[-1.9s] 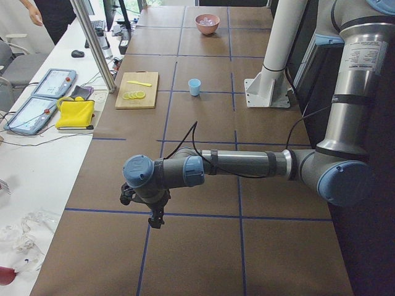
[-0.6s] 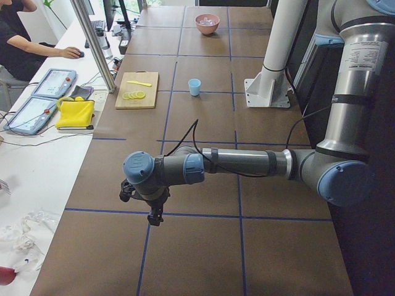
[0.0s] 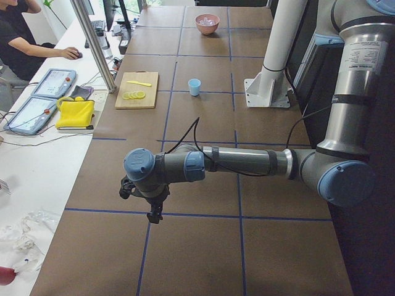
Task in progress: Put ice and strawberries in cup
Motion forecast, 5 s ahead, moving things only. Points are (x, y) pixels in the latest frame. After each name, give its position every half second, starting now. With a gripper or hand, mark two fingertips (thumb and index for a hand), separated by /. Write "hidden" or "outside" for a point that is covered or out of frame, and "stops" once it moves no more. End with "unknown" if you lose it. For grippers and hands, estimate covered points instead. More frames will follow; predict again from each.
hand in image on the right: outside outside outside outside outside outside (73, 14)/(76, 11) (80, 17)/(84, 15) (88, 20)/(92, 18) (94, 23)/(99, 21) (94, 23)/(98, 21)
robot's right gripper: (200, 8)/(198, 3) (203, 14)/(200, 9) (205, 20)/(201, 15) (206, 23)/(202, 19) (207, 25)/(204, 22) (207, 25)/(205, 22) (208, 26)/(205, 22) (208, 26)/(205, 23) (207, 26)/(205, 23) (207, 25)/(206, 24) (205, 22)/(204, 21)

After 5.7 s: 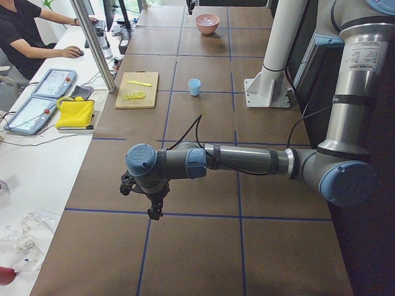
clear ice cube: (189, 15) (192, 39) (195, 64) (196, 73) (196, 77) hidden hidden hidden hidden hidden hidden
robot's right gripper: (194, 18)/(193, 17) (194, 42)/(193, 41) (200, 69)/(200, 67) (201, 80)/(201, 78) (201, 81)/(201, 80) (201, 82)/(201, 78) (201, 83)/(200, 75) (198, 78)/(198, 69) (199, 50)/(198, 42) (204, 26)/(200, 19) (209, 16)/(205, 11)

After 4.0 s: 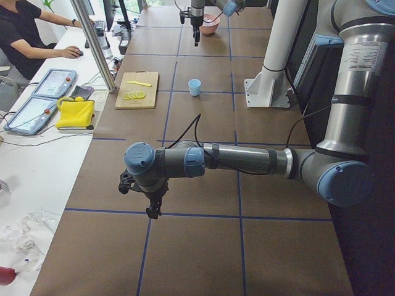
robot's right gripper: (199, 50)/(198, 42) (204, 26)/(200, 19) (209, 16)/(205, 11) (212, 15)/(207, 11) (212, 17)/(208, 13) (212, 18)/(210, 16) (212, 19)/(210, 17) (212, 20)/(209, 18) (213, 22)/(210, 20) stops

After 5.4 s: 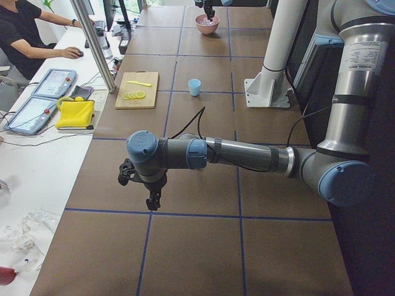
clear ice cube: (210, 22) (210, 22) (210, 22) (210, 22) (210, 22) (210, 21) (209, 19) (208, 17) (202, 15) (195, 24) (191, 47)
robot's right gripper: (214, 24)/(212, 22) (215, 24)/(212, 22) (215, 24)/(213, 23) (216, 25)/(213, 23) (216, 25)/(214, 23) (216, 25)/(214, 23) (215, 25)/(214, 24) (215, 23)/(213, 22) (210, 17)/(208, 16) (199, 24)/(198, 23) (197, 52)/(196, 50)

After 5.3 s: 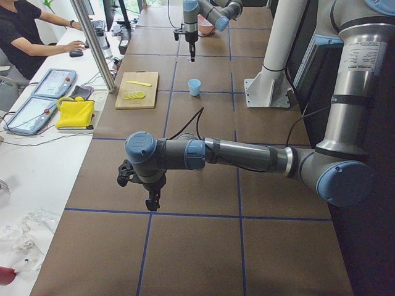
clear ice cube: (189, 59) (191, 75) (192, 78) (192, 80) (193, 81) hidden hidden hidden hidden hidden hidden
hand in image on the right: (85, 30)/(90, 28) (73, 27)/(78, 23) outside outside outside outside outside outside outside outside outside
robot's right gripper: (196, 64)/(196, 62) (198, 80)/(198, 78) (198, 85)/(198, 83) (199, 85)/(198, 83) (199, 85)/(199, 81) (199, 86)/(198, 77) (197, 84)/(197, 75) (198, 68)/(197, 59) (200, 43)/(198, 34) (204, 27)/(199, 18) (208, 20)/(202, 13)

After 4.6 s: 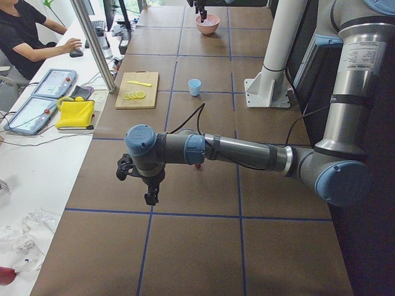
robot's right gripper: (205, 25)/(200, 17) (208, 20)/(202, 13) (209, 21)/(204, 15) (209, 22)/(205, 16) (211, 22)/(207, 17) (212, 22)/(208, 18) stops

